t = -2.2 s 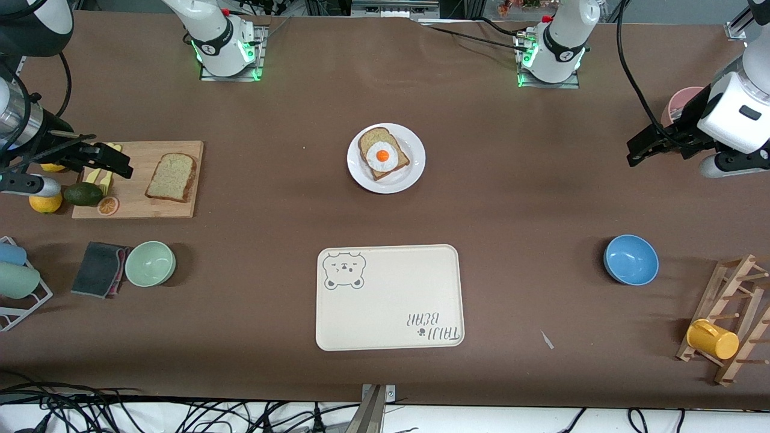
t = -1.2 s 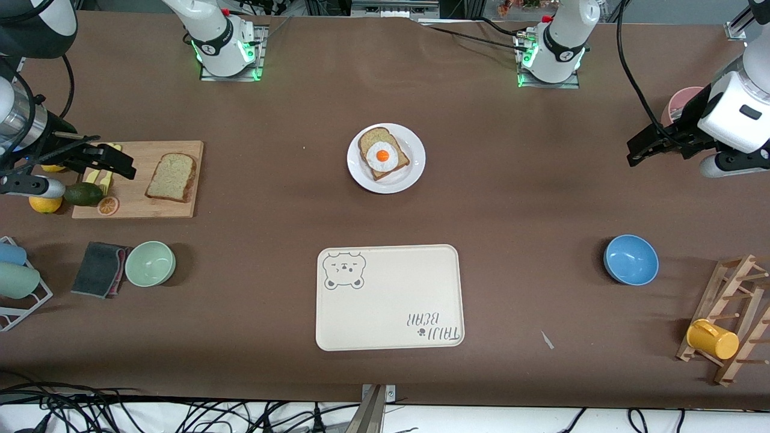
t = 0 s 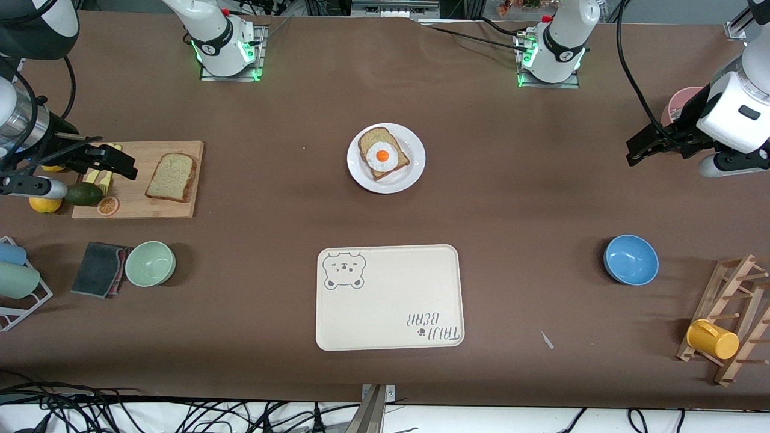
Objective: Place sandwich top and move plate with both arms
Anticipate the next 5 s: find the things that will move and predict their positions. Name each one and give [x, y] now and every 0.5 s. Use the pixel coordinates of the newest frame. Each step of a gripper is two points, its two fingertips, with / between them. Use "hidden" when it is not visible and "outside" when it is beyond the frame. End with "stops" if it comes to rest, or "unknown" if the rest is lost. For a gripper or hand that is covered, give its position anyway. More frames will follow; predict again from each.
robot's right gripper: [88, 170]/[133, 175] [96, 175]/[140, 180] [121, 200]/[161, 203] [155, 198]/[190, 204] [166, 184]/[199, 193] [171, 181]/[200, 189] [176, 180]/[201, 189] [179, 179]/[202, 187] [180, 177]/[198, 184] [180, 173]/[196, 180] [181, 173]/[194, 178]

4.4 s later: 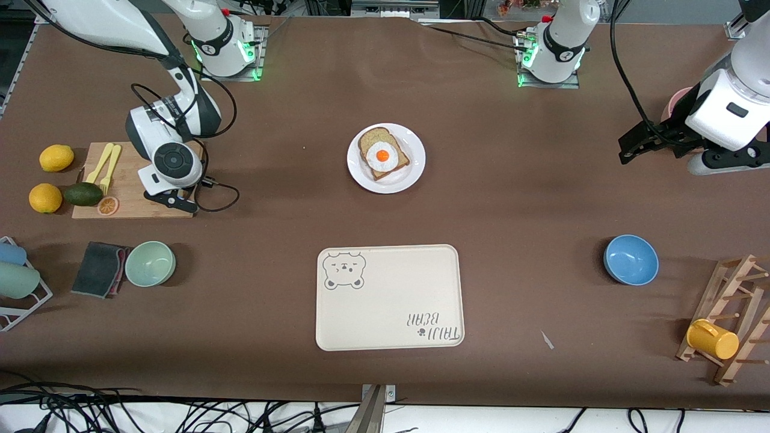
plain bread slice: hidden hidden hidden hidden hidden [229, 187] [312, 183] [365, 170] [372, 163] stops
robot's right gripper: [180, 174]/[197, 181] [181, 173]/[194, 178] [184, 173]/[193, 177] [187, 174]/[189, 174] [192, 171]/[194, 171] [248, 169]/[250, 170] [325, 160]/[327, 160] [378, 150]/[380, 149] [391, 131]/[393, 131] [388, 142]/[390, 142] [388, 147]/[390, 148]

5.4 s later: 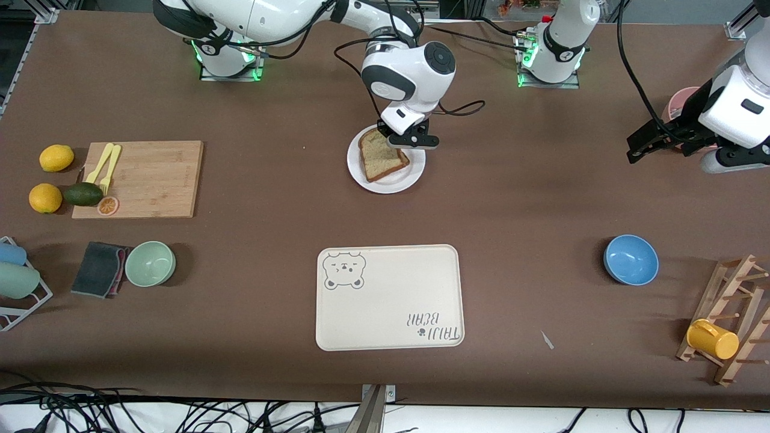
robot's left gripper: [630, 158]/[680, 152] [630, 158]/[680, 151] [630, 157]/[680, 151] [630, 157]/[680, 151] [630, 157]/[680, 151] [629, 154]/[678, 148] [598, 157]/[642, 153] [555, 165]/[593, 163] [521, 167]/[555, 167] [499, 158]/[528, 162] [478, 149]/[499, 157]
robot's right gripper: [392, 142]/[394, 142] [391, 141]/[395, 141] [379, 143]/[405, 146] [336, 168]/[369, 178] [311, 195]/[343, 208] [268, 227]/[302, 242] [190, 240]/[229, 252] [124, 227]/[169, 234] [91, 202]/[135, 208] [82, 185]/[126, 192] [80, 168]/[125, 173]

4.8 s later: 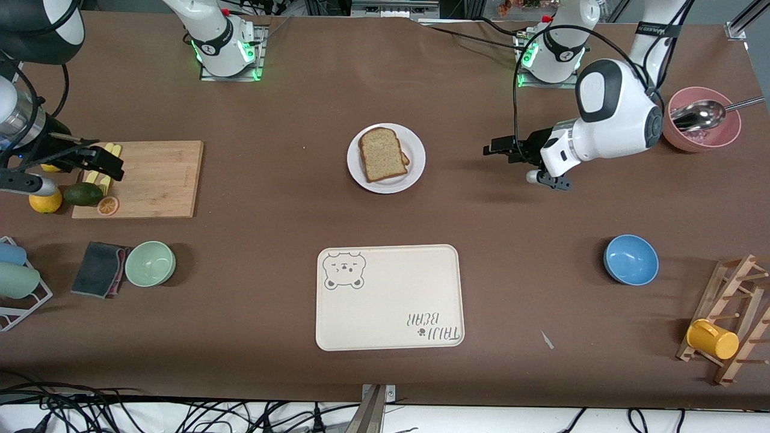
plain bread slice: [383, 155] [383, 155] [383, 155] [383, 155] [383, 155] [382, 155] [381, 155] [381, 155] [380, 157] [382, 168] [380, 201]
white round plate: [386, 158] [386, 158] [386, 158] [386, 158] [386, 158] [386, 158] [385, 158] [384, 159] [384, 160] [387, 170] [384, 202]
bread slice with fried egg: [384, 154] [384, 154] [384, 154] [384, 154] [384, 154] [383, 154] [383, 154] [382, 154] [382, 156] [384, 166] [381, 197]
robot's left gripper: [485, 152]/[508, 159] [445, 149]/[466, 156] [427, 148]/[445, 156] [419, 145]/[436, 154] [412, 146]/[427, 154] [409, 147]/[421, 154] [409, 150]/[418, 155] [411, 152]/[416, 155] [413, 154]/[414, 154] [416, 164]/[417, 164] [416, 192]/[417, 192]
robot's right gripper: [74, 169]/[119, 176] [87, 169]/[131, 171] [88, 170]/[131, 172] [96, 173]/[140, 173] [93, 173]/[137, 173] [93, 172]/[137, 173] [82, 166]/[125, 168] [78, 162]/[122, 164] [75, 159]/[121, 162] [74, 153]/[120, 156] [77, 152]/[123, 155]

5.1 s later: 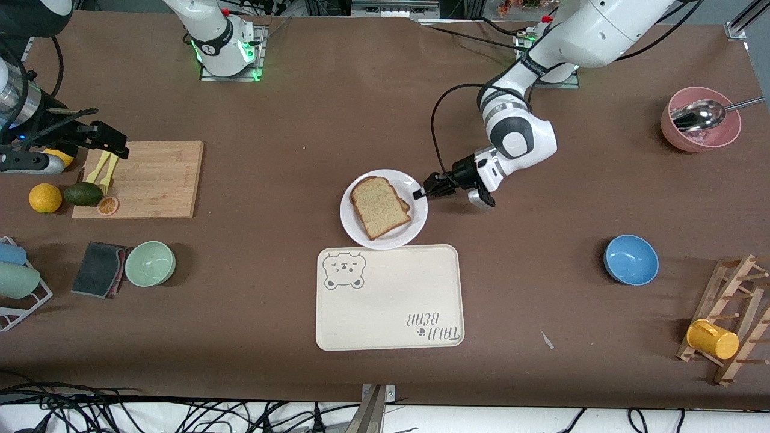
plain bread slice: [379, 208] [386, 257] [394, 290] [385, 287] stops
white round plate: [384, 209] [390, 256] [399, 288] [390, 286] stops
bread slice with fried egg: [380, 204] [387, 252] [393, 284] [385, 282] stops
robot's left gripper: [414, 197]/[415, 198] [419, 238]/[420, 238] [427, 270]/[427, 270] [415, 265]/[416, 265] [417, 269]/[420, 268] [423, 276]/[431, 274] [431, 285]/[440, 282] [439, 291]/[450, 287] [435, 284]/[448, 278] [443, 275]/[462, 265] [483, 265]/[509, 254]

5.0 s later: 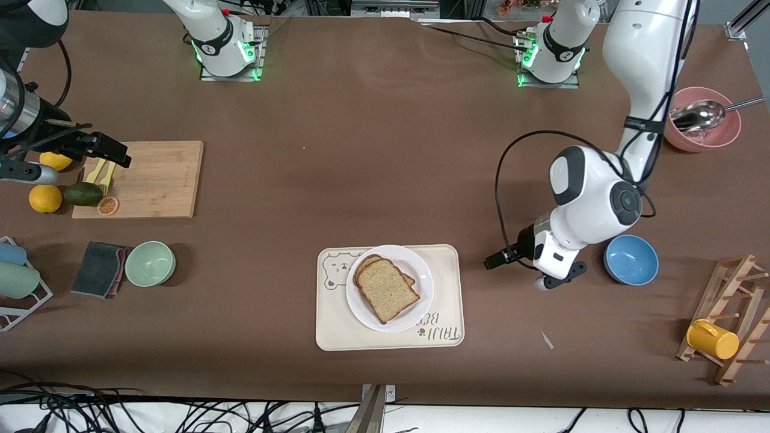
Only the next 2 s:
robot's left gripper: [486, 264]/[512, 253] [547, 248]/[580, 238] [604, 222]/[643, 214] [654, 195]/[697, 187] [658, 194]/[702, 186]

